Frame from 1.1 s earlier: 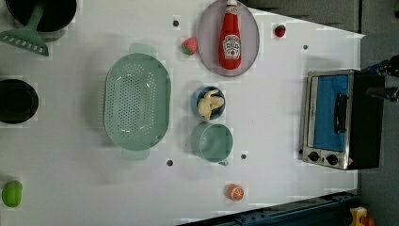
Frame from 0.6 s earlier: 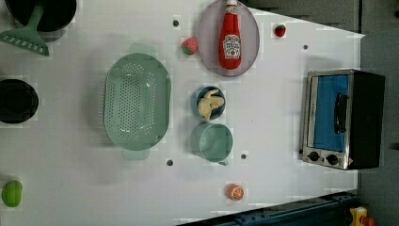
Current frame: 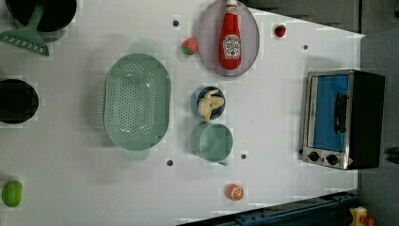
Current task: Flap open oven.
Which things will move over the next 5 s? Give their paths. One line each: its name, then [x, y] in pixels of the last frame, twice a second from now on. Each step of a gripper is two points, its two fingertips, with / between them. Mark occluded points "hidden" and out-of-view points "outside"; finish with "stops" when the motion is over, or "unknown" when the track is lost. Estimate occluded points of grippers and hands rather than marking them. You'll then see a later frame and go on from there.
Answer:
blue oven door with black handle: [331, 113] [331, 113] [331, 113] [331, 113] [331, 113] [331, 113] [328, 113] [319, 112] [307, 111] [297, 110] [297, 110]
robot gripper: [384, 152]/[387, 159] [367, 134]/[369, 140] [357, 119]/[358, 123] [351, 117]/[352, 121] [345, 116]/[346, 120] [341, 116]/[342, 120] [333, 114]/[333, 118] [315, 112]/[315, 116] [294, 112]/[294, 116] [281, 108]/[282, 112] [303, 89]/[304, 93]

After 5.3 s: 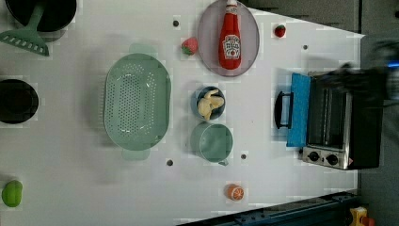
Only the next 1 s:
robot gripper: [315, 78]/[317, 83] [353, 91]/[355, 97] [387, 103]/[390, 111]

